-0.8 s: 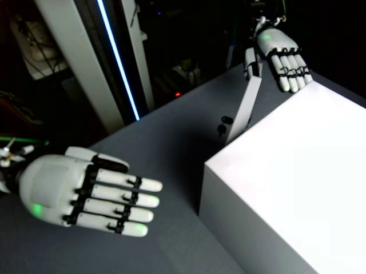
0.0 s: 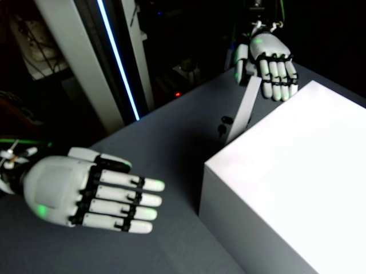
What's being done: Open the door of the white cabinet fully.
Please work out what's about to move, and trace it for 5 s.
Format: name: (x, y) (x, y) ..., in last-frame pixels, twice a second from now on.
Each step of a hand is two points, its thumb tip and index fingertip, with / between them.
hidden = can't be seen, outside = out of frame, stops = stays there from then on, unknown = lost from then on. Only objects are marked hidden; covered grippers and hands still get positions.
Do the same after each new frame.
white cabinet door: (237, 130) (237, 130) (231, 130) (224, 130) (217, 131) (206, 133) (196, 137) (184, 142) (173, 149) (165, 155) (164, 156)
left robot hand: (131, 166)/(164, 186) (131, 166)/(164, 186) (131, 166)/(164, 186) (132, 166)/(165, 186) (132, 166)/(165, 186) (132, 167)/(165, 186) (132, 167)/(166, 185) (132, 167)/(166, 184) (132, 167)/(166, 185) (132, 168)/(165, 185) (129, 175)/(161, 194)
right robot hand: (239, 84)/(268, 98) (240, 89)/(270, 101) (233, 89)/(258, 105) (225, 88)/(243, 109) (217, 87)/(228, 113) (206, 92)/(214, 116) (196, 100)/(200, 120) (186, 106)/(185, 122) (177, 108)/(170, 124) (181, 107)/(175, 125) (200, 99)/(202, 118)

